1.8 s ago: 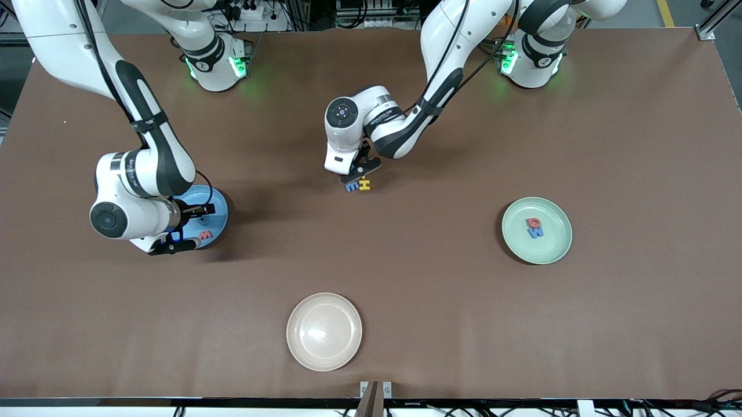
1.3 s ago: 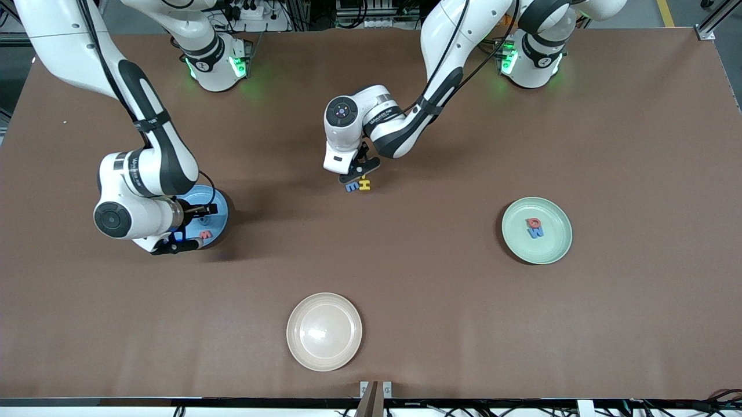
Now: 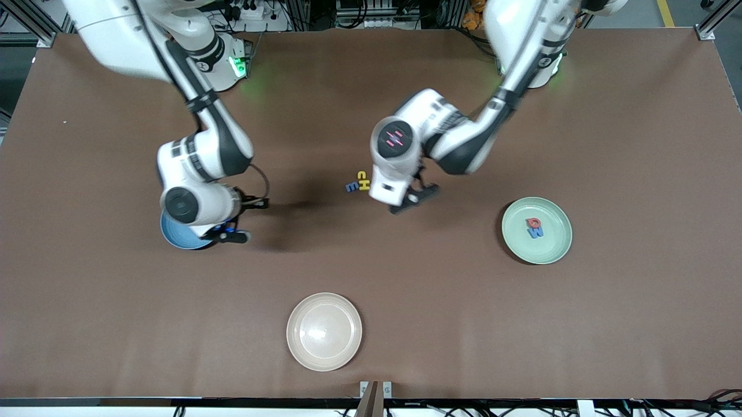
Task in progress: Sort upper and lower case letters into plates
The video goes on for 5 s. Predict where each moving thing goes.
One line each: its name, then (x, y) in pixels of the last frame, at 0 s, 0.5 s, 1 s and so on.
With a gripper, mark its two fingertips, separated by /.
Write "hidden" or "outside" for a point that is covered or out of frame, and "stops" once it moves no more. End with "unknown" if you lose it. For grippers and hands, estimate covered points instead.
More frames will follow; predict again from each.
robot's left gripper: (392, 186)/(401, 181) (479, 216)/(489, 213) (546, 229)/(556, 227) (545, 227)/(557, 225) (534, 230)/(564, 222) (534, 230)/(564, 222) (533, 229)/(563, 222) (523, 229)/(554, 222) (482, 223)/(513, 211) (473, 224)/(498, 202) (448, 215)/(468, 189)
robot's right gripper: (238, 200)/(262, 202) (295, 183)/(319, 187) (332, 176)/(355, 179) (342, 175)/(364, 178) (347, 173)/(367, 175) (349, 174)/(367, 175) (354, 175)/(365, 176) (356, 175)/(364, 176) (343, 183)/(351, 184) (298, 197)/(306, 198) (225, 211)/(233, 211)

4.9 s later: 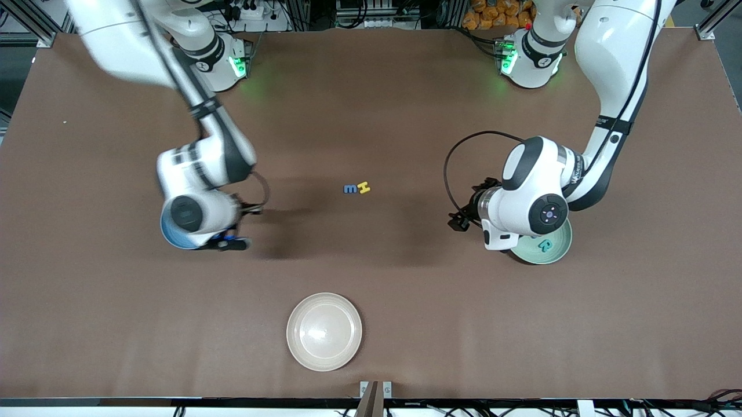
robot's left gripper: (452, 216)/(473, 191) (422, 206)/(439, 177) (400, 196)/(409, 164) (381, 200)/(382, 169) (375, 207)/(370, 177) (365, 205)/(360, 176) (362, 199)/(358, 171) (363, 198)/(360, 171) stops
robot's right gripper: (241, 207)/(250, 208) (197, 211)/(206, 211) (197, 210)/(207, 210) (188, 211)/(214, 210) stops

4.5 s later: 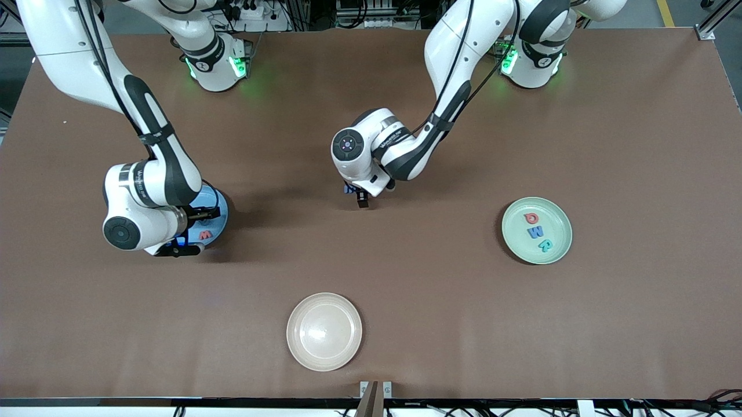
yellow letter H: hidden hidden hidden hidden hidden hidden hidden hidden (534, 211) (551, 215) (547, 219)
robot's left gripper: (364, 199)/(362, 173) (365, 199)/(363, 176) (366, 198)/(364, 179) (365, 193)/(364, 182) (366, 195)/(365, 184) (378, 203)/(379, 193) (411, 205)/(414, 194) (483, 215)/(489, 205) (543, 216)/(553, 209) (545, 222)/(555, 216) (540, 229)/(560, 217)
robot's right gripper: (189, 211)/(215, 210) (190, 211)/(216, 210) (190, 211)/(216, 209) (193, 210)/(218, 209) (212, 206)/(238, 208) (236, 201)/(262, 205) (282, 191)/(308, 195) (328, 186)/(354, 187) (335, 190)/(360, 190) (338, 190)/(361, 190) (343, 190)/(359, 190)

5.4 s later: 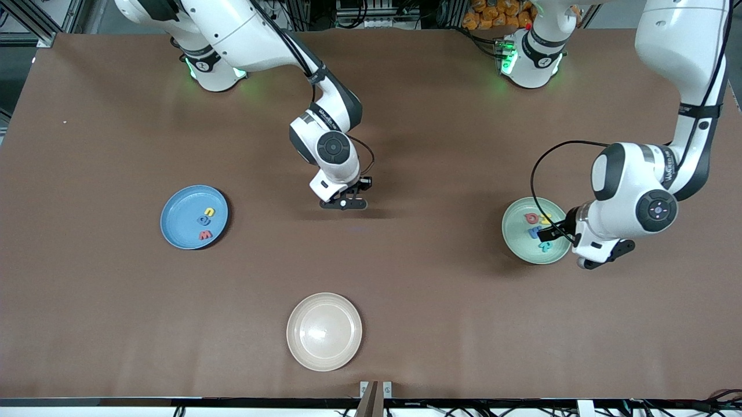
robot's left gripper: (543, 234)/(571, 220) (563, 222)/(597, 208) (598, 205)/(639, 192) (612, 186)/(654, 172) (604, 163)/(647, 152) (595, 159)/(640, 153) (600, 163)/(646, 158) (597, 166)/(643, 161) (610, 168)/(654, 162) stops
robot's right gripper: (345, 190)/(357, 190) (337, 192)/(349, 193) (280, 205)/(293, 206) (214, 213)/(226, 213) (177, 213)/(190, 212) (168, 214)/(196, 210) (148, 208)/(181, 201) (102, 189)/(143, 181) (80, 166)/(125, 160) (92, 158)/(137, 153) (83, 154)/(126, 150)

